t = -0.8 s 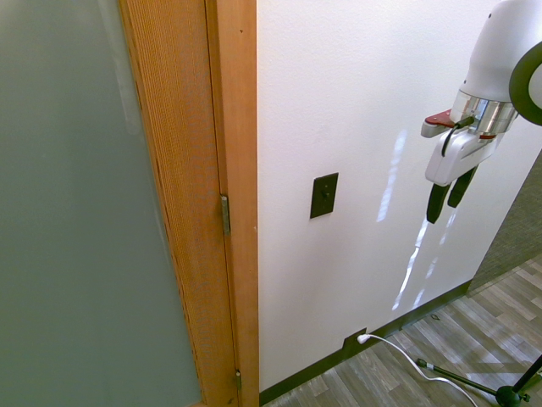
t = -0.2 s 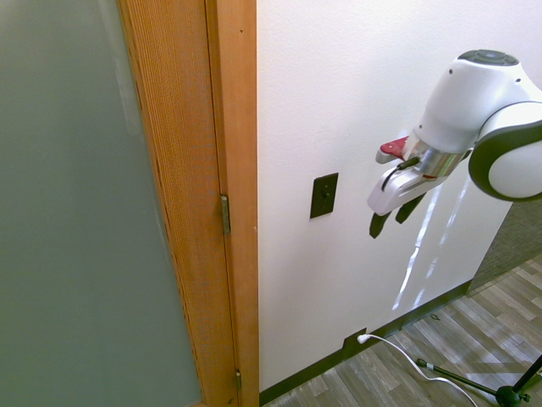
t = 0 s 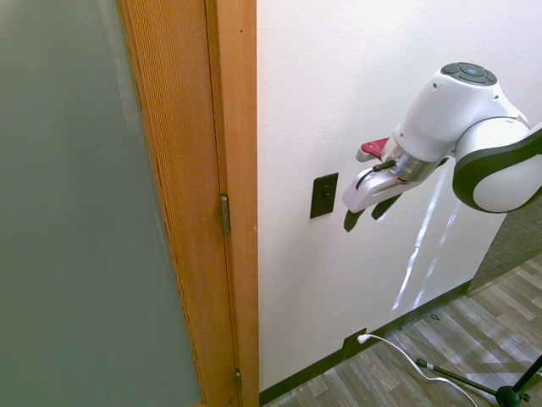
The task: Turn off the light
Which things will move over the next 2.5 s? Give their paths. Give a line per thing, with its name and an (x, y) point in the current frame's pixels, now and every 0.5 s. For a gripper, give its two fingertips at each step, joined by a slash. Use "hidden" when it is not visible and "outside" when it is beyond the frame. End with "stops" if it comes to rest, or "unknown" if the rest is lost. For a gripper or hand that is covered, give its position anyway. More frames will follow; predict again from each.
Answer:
robot gripper: (347, 231)/(374, 219) (326, 216)/(355, 205) (318, 209)/(342, 201) (322, 205)/(332, 201) (326, 204)/(330, 203) (328, 207)/(332, 205)

